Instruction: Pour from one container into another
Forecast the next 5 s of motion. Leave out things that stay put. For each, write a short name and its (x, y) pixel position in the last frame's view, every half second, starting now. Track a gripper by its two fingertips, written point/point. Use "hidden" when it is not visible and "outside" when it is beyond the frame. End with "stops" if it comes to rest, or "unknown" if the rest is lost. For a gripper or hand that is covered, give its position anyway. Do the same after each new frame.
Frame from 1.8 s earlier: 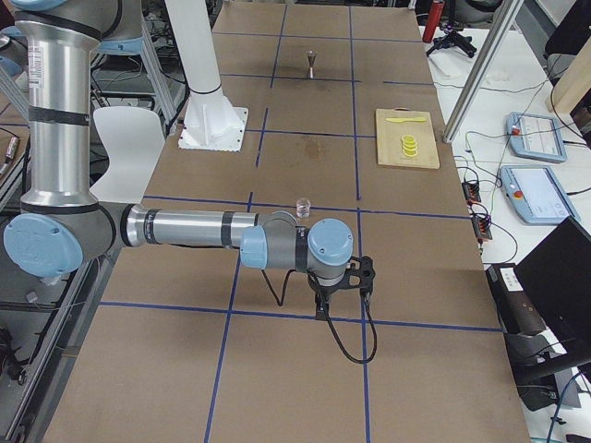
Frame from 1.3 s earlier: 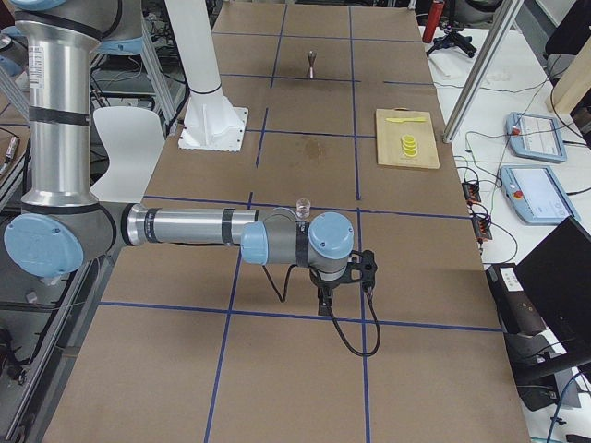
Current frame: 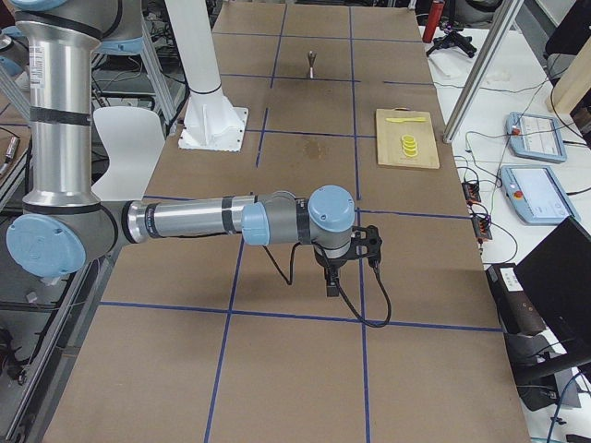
robot's left gripper: outside/(350, 1) (343, 6)/(341, 13) (329, 9)/(326, 16) (313, 26)/(312, 32) (300, 33)/(300, 40) (292, 43)/(293, 51) (288, 52)/(290, 62) (293, 58)/(295, 68) (296, 59)/(297, 69) (300, 63)/(301, 73) (303, 64)/(304, 74)
robot's right gripper: (330, 257)/(332, 289) (326, 256)/(324, 288) (316, 253)/(315, 285) (310, 246)/(310, 277) (309, 240)/(309, 271) (307, 239)/(307, 269) (309, 238)/(310, 267) (313, 210)/(311, 237) (310, 193)/(307, 218) (306, 188)/(302, 212) (300, 183)/(295, 206)

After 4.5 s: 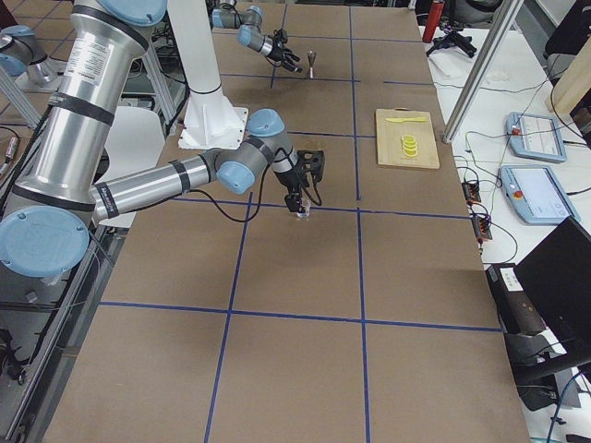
steel jigger: (311, 65) (311, 65) (311, 65) (311, 65) (311, 65) (312, 63) (315, 56) (318, 50) (317, 52) stops
robot's left gripper: (300, 63)/(301, 73) (302, 64)/(304, 74) (306, 63)/(308, 72) (311, 68)/(312, 75) (314, 66)/(316, 72) (315, 66)/(317, 70) (317, 63)/(318, 66) (323, 53)/(324, 55) (324, 55)/(325, 57) (324, 56)/(324, 58) (322, 63)/(322, 64)
robot's right gripper: (307, 188)/(302, 212) (301, 184)/(295, 207) (297, 184)/(291, 206) (297, 184)/(291, 206) (297, 184)/(291, 206) (297, 184)/(291, 206) (296, 184)/(290, 207) (294, 184)/(289, 206) (291, 181)/(287, 202) stops

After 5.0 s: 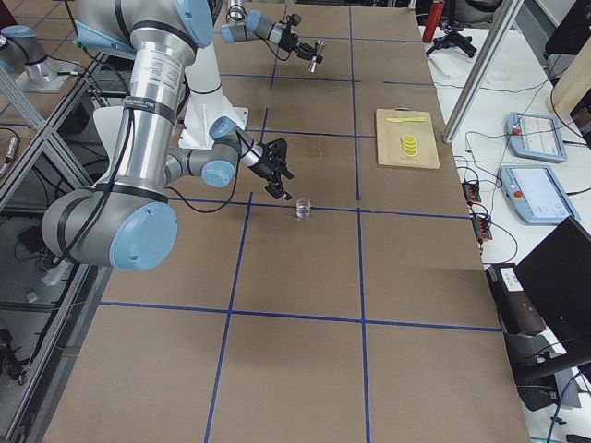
robot's right gripper: (292, 180)/(290, 199) (292, 188)/(290, 207) (293, 194)/(292, 213) (295, 198)/(293, 216) (295, 202)/(294, 220) (302, 200)/(300, 218) (307, 201)/(305, 218) (307, 201)/(305, 218) (307, 201)/(305, 218) (308, 202)/(306, 219) (310, 207)/(309, 218)

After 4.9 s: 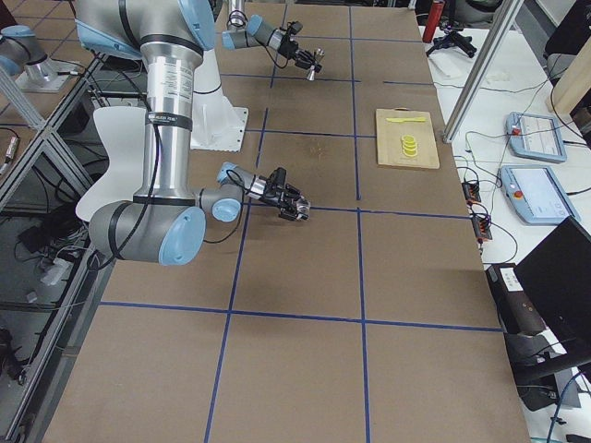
small clear glass cup: (303, 209) (305, 197) (307, 186) (312, 171) (320, 153) (329, 134) (333, 125) (337, 116) (341, 108) stops
steel jigger: (315, 65) (314, 69) (313, 73) (312, 79) (311, 86) (309, 93) (311, 100) (313, 107) (315, 113) (319, 116) (321, 118)
robot's left gripper: (321, 72)/(320, 74) (321, 72)/(320, 74) (320, 76)/(318, 78) (317, 89)/(316, 91) (314, 95)/(312, 97) (315, 102)/(312, 104) (318, 112)/(315, 114) (319, 120)/(316, 123) (320, 123)/(317, 125) (324, 123)/(321, 126) (327, 126)/(324, 129)
robot's right gripper: (309, 206)/(308, 218) (311, 205)/(310, 215) (313, 193)/(313, 202) (314, 168)/(317, 176) (324, 143)/(328, 150) (333, 132)/(338, 136) (338, 118)/(344, 121) (343, 111)/(349, 112) (344, 110)/(350, 110) stops

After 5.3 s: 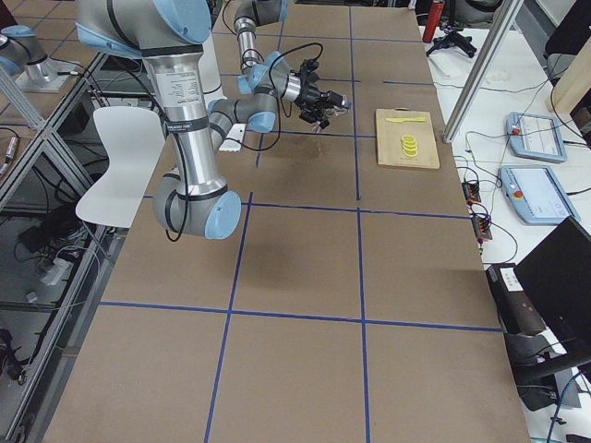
robot's right gripper: (344, 109)/(350, 107) (343, 110)/(349, 107) (342, 110)/(348, 107) (342, 107)/(348, 103) (341, 106)/(348, 101) (340, 106)/(346, 100) (340, 105)/(346, 98) (340, 104)/(346, 97) (341, 102)/(346, 94) (341, 100)/(346, 92) (342, 98)/(347, 89)

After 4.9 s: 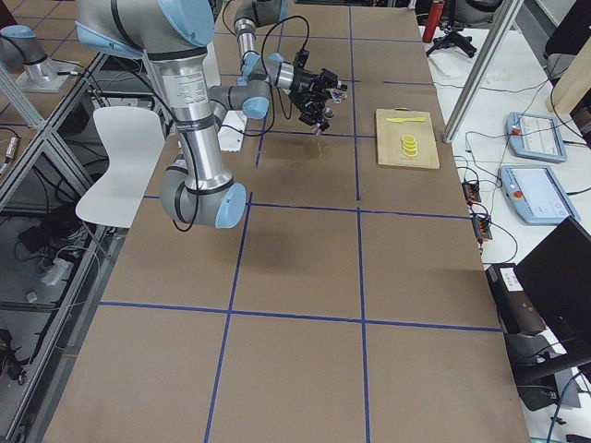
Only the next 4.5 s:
small clear glass cup: (339, 94) (339, 92) (339, 90) (338, 89) (336, 87) (336, 83) (336, 79) (335, 86) (334, 105) (335, 128)
steel jigger: (322, 122) (322, 122) (322, 123) (322, 122) (322, 122) (322, 121) (322, 115) (326, 104) (331, 90) (335, 75)
robot's left gripper: (327, 131)/(324, 133) (327, 131)/(324, 133) (327, 131)/(324, 134) (327, 132)/(324, 134) (327, 131)/(324, 134) (328, 130)/(324, 133) (327, 125)/(324, 127) (331, 109)/(328, 112) (343, 93)/(342, 96) (344, 81)/(343, 84)
robot's right gripper: (341, 98)/(347, 90) (342, 97)/(347, 88) (343, 96)/(348, 87) (342, 94)/(346, 84) (339, 92)/(344, 84) (340, 86)/(345, 80) (340, 79)/(344, 76) (338, 89)/(342, 89) (336, 116)/(339, 119) (339, 140)/(341, 145)

